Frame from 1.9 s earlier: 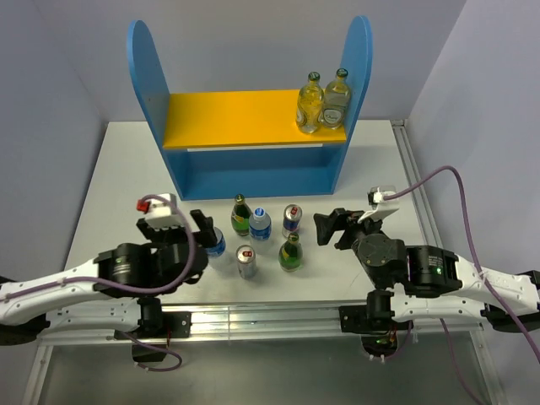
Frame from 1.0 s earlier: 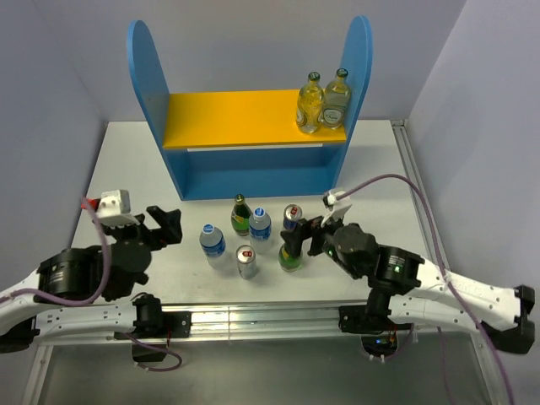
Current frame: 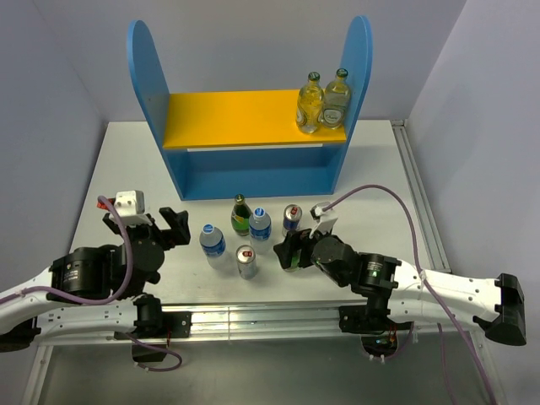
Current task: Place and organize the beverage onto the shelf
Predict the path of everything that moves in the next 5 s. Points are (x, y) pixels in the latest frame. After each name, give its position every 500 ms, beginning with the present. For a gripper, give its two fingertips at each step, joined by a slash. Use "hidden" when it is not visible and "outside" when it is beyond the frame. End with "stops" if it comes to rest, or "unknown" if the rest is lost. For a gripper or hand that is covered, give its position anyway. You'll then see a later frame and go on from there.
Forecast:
green glass bottle: (291, 253) (291, 253) (290, 248) (281, 224) (257, 179) (249, 143) (239, 118) (227, 110) (224, 108) stops
robot's left gripper: (150, 215)/(186, 212) (151, 215)/(186, 212) (149, 215)/(184, 211) (151, 215)/(186, 211) (157, 213)/(192, 210) (159, 208)/(194, 204) (159, 204)/(193, 199) (155, 203)/(190, 197) stops
robot's right gripper: (275, 246)/(301, 239) (281, 235)/(307, 231) (291, 231)/(300, 230) (291, 229)/(301, 226) (254, 156)/(267, 152) (216, 111)/(228, 107) (235, 80)/(247, 78) (217, 77)/(228, 75) (209, 72)/(224, 70) (202, 89)/(235, 83) (202, 99)/(238, 93)

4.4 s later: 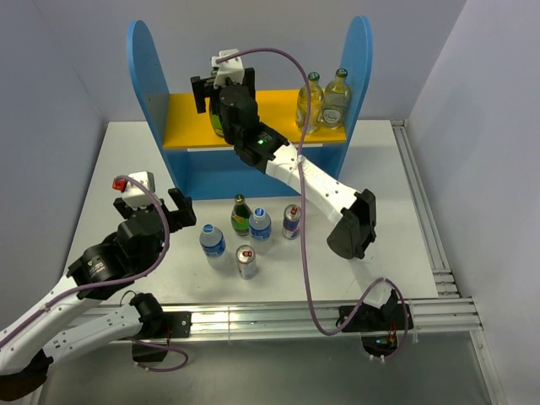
green glass bottle: (241, 217) (241, 217) (241, 217) (241, 217) (241, 217) (241, 217) (241, 217) (242, 216) (232, 205) (213, 178) (192, 143)
robot's left gripper: (155, 203)/(189, 197) (153, 202)/(187, 197) (178, 199)/(212, 198) (211, 193)/(242, 194) (223, 195)/(253, 196) (226, 195)/(250, 195) (230, 198)/(246, 197) (234, 198)/(243, 197) (222, 198)/(231, 198) (204, 151)/(215, 151) (167, 108)/(180, 106)
robot's right gripper: (201, 87)/(235, 81) (201, 99)/(237, 92) (246, 187)/(282, 176) (297, 223)/(328, 218) (308, 223)/(339, 220) (317, 225)/(347, 224) (321, 227)/(351, 226) stops

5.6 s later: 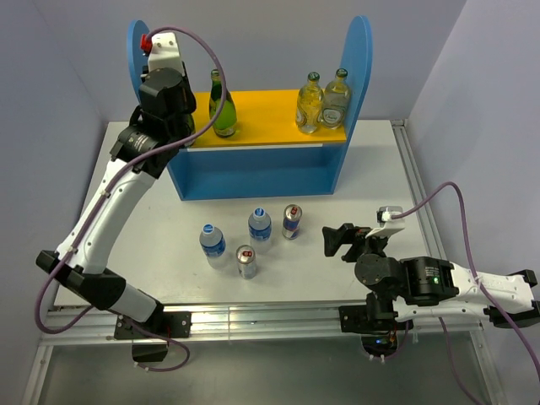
green glass bottle: (182, 117) (190, 114) (197, 110) stops
plastic bottle with blue label: (213, 246) (213, 246) (213, 246) (213, 246) (213, 246) (213, 246) (213, 245) (212, 243) (212, 237) (207, 216) (217, 199)
robot's left gripper: (167, 85)/(178, 83) (173, 82)/(184, 80) (181, 75)/(193, 73) (174, 79)/(206, 73) (154, 153)/(186, 147) (189, 233)/(215, 229) (197, 248)/(224, 244) (202, 250)/(227, 244) (204, 242)/(224, 236) (200, 230)/(220, 226) (197, 190)/(213, 186)

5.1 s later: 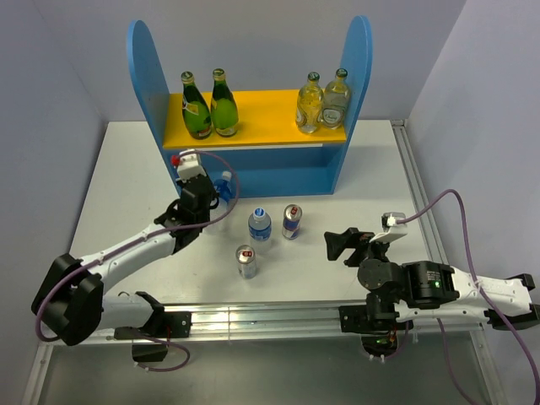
plastic bottle with blue label: (219, 197) (220, 197) (218, 207) (226, 209) (238, 221) (238, 220) (231, 214) (231, 210) (225, 208) (223, 208) (223, 212)
robot's left gripper: (205, 178)/(205, 177) (210, 169)/(225, 166) (211, 171)/(231, 168) (204, 198)/(223, 196) (215, 203)/(232, 203) (225, 189)/(243, 191) (236, 209)/(252, 214) (237, 208)/(253, 214) (226, 192)/(240, 199) (229, 192)/(243, 200) (232, 195)/(246, 205)

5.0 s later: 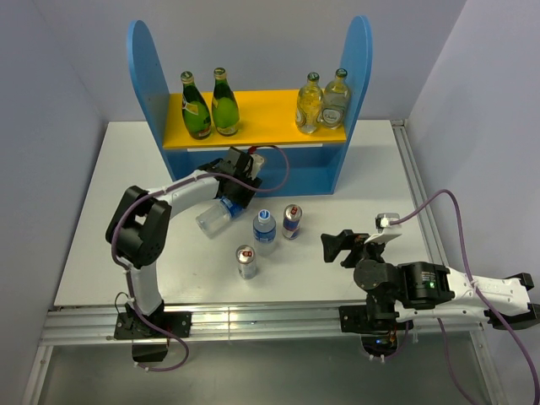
plastic bottle with blue label: (223, 213) (225, 214) (225, 225) (222, 240) (215, 232) (210, 229) (211, 228) (212, 227) (212, 227) hidden hidden
robot's left gripper: (232, 195)/(246, 205) (233, 199)/(247, 206) (235, 203)/(249, 210) (220, 226)/(236, 231) (208, 205)/(226, 205) (193, 222)/(209, 217) (197, 231)/(225, 223) (195, 240)/(224, 232) (194, 233)/(223, 224) (198, 222)/(213, 216) (194, 211)/(211, 206)

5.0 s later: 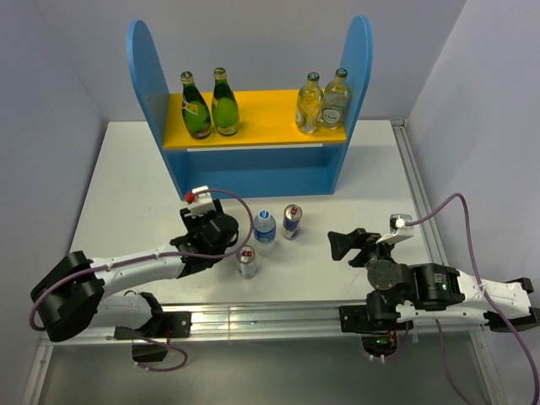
robot's left gripper: (195, 213)/(212, 208) (183, 189)/(200, 184) (185, 177)/(202, 172) (187, 168)/(203, 162) (183, 168)/(207, 157) (182, 169)/(208, 158) (191, 179)/(219, 172) (212, 208)/(240, 212) (246, 231)/(270, 246) (245, 224)/(273, 235) (256, 219)/(271, 225)

